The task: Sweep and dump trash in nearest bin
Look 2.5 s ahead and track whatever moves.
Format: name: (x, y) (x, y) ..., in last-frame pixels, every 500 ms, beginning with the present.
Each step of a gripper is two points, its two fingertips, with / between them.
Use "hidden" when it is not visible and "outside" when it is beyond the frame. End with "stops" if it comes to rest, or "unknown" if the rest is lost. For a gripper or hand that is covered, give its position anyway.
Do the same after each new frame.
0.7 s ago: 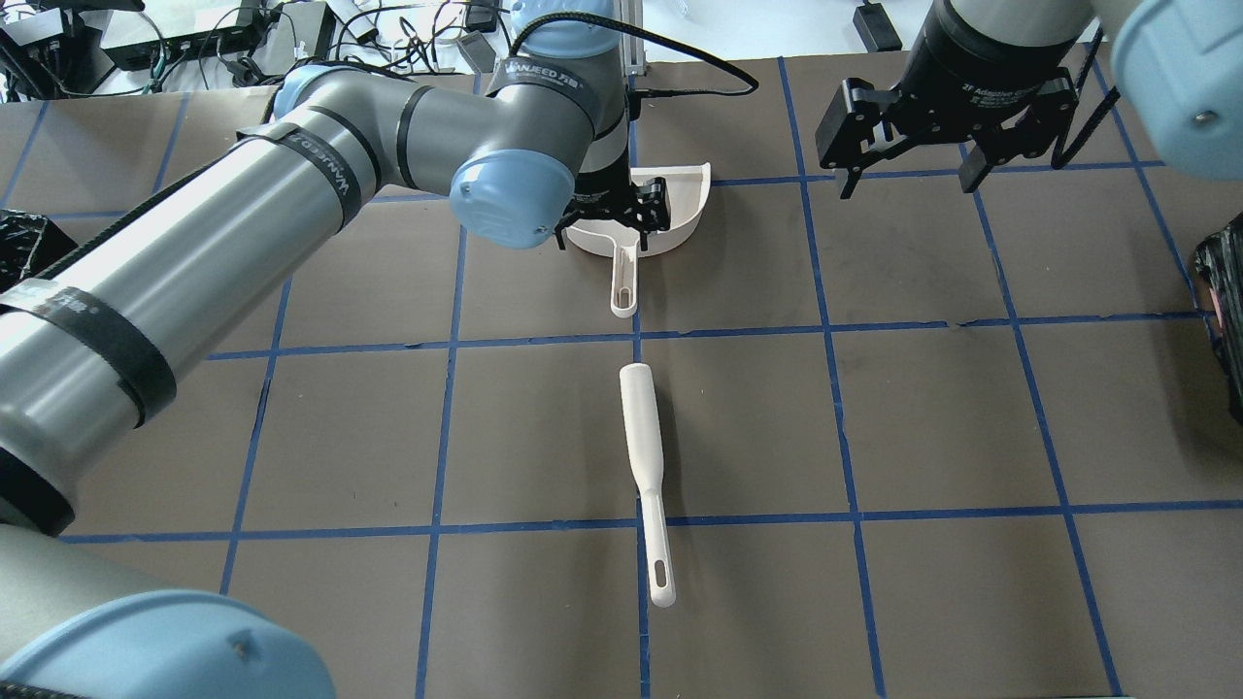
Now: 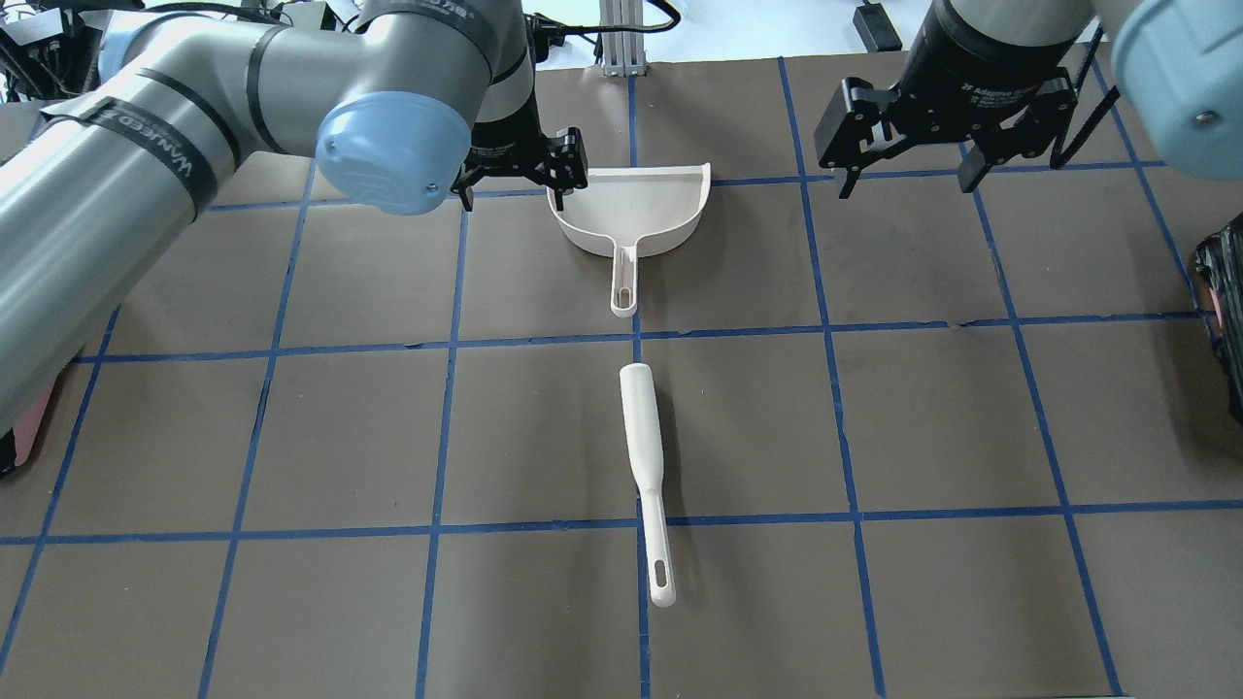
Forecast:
robot's left gripper: (476, 203)/(559, 203) (403, 203)/(495, 208) (325, 205)/(426, 210) (252, 205)/(355, 207) (219, 211)/(324, 211) (213, 213)/(318, 213)

